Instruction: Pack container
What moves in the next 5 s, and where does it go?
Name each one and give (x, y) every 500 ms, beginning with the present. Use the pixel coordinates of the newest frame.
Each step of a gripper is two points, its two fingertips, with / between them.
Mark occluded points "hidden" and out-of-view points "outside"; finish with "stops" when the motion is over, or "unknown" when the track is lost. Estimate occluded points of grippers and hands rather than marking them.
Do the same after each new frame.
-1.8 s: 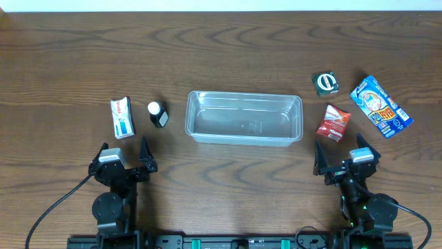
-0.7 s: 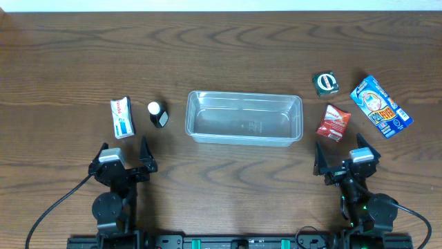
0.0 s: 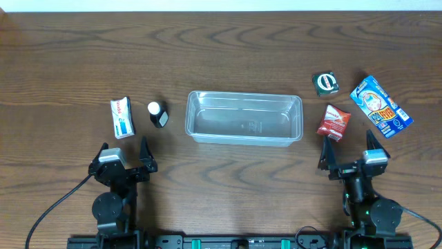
blue and white carton: (381, 107) (381, 107) (381, 107) (381, 107) (381, 107) (381, 107) (380, 109) (380, 91) (288, 69) (279, 87) (269, 105)
robot's right gripper: (328, 135)/(367, 132) (333, 87)/(371, 86) (312, 62)/(341, 60) (364, 74)/(400, 88) (378, 82)/(417, 87) (369, 94)/(406, 95) (379, 103)/(385, 103) (385, 88)/(385, 88) (297, 66)/(297, 66) (266, 91)/(266, 91) (265, 107)/(265, 107)

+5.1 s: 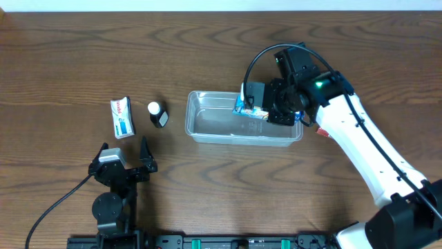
blue and white carton: (267, 109) (266, 110) (264, 110) (263, 110) (262, 110) (263, 109) (265, 110) (263, 113) (259, 116) (258, 118) (264, 117)
robot's right gripper: (264, 108)/(264, 108) (260, 114)/(260, 114) (260, 111)/(260, 111) (259, 112)/(259, 112) (258, 110)/(258, 110) (259, 109)/(259, 109) (262, 112)/(263, 109) (266, 120)/(267, 110) (255, 127)/(255, 118) (257, 125)/(257, 115) (263, 118)/(263, 118)

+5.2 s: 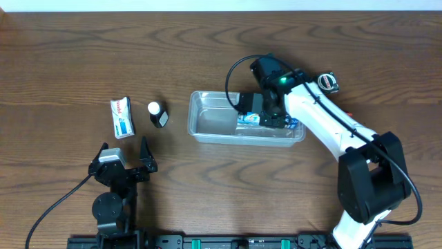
blue and white carton: (268, 116) (271, 114) (270, 116) (270, 120) (270, 124) stops
robot's right gripper: (269, 115)/(269, 115) (271, 120)/(273, 110) (269, 127)/(272, 111) (263, 137)/(267, 122) (241, 123)/(260, 96) (249, 117)/(269, 110) (285, 97)/(310, 99) (332, 77)/(361, 89) (332, 108)/(357, 123) (328, 115)/(350, 129) (330, 118)/(346, 128)

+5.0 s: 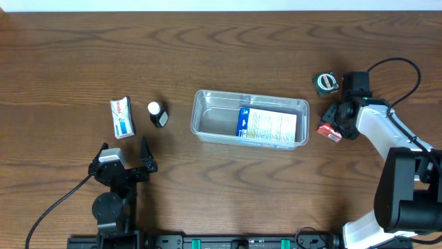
red medicine box: (334, 123) (336, 127) (353, 89) (275, 81) (233, 106) (225, 112) (225, 113) stops
robot's right gripper: (330, 118)/(346, 128) (331, 121)/(348, 130) (349, 85)/(366, 93) (266, 80)/(283, 80) (222, 106)/(238, 106) (221, 111)/(237, 112) (224, 112)/(240, 115) stops

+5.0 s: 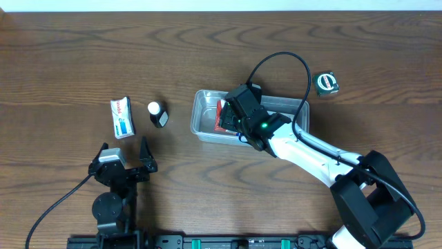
small dark green box: (325, 84) (325, 84) (325, 84) (325, 84) (325, 84) (325, 84) (325, 84) (325, 84) (325, 84) (319, 76) (296, 66)
robot's right gripper: (222, 112)/(239, 118) (221, 112)/(239, 118) (225, 100)/(249, 102) (337, 48)/(364, 56) (322, 66)/(351, 65) (319, 78)/(348, 68) (314, 85)/(341, 75) (316, 86)/(335, 78) (317, 87)/(332, 81) (314, 84)/(330, 82) (298, 51)/(309, 50)

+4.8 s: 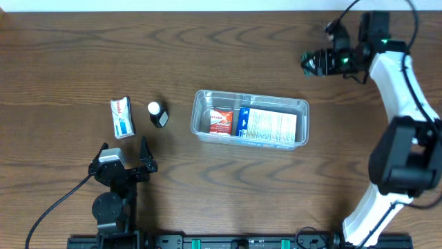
small dark green box: (311, 64) (274, 68) (210, 120) (213, 120) (217, 120) (220, 121) (220, 120) stops
robot's right gripper: (305, 63)/(319, 63) (266, 70)/(273, 69) (207, 125)/(220, 114) (208, 125)/(226, 117) (214, 122)/(232, 117) (216, 123)/(234, 121) (213, 119)/(232, 118) (211, 116)/(230, 116) (213, 118)/(232, 118) (209, 118)/(235, 119) (205, 103)/(241, 102)

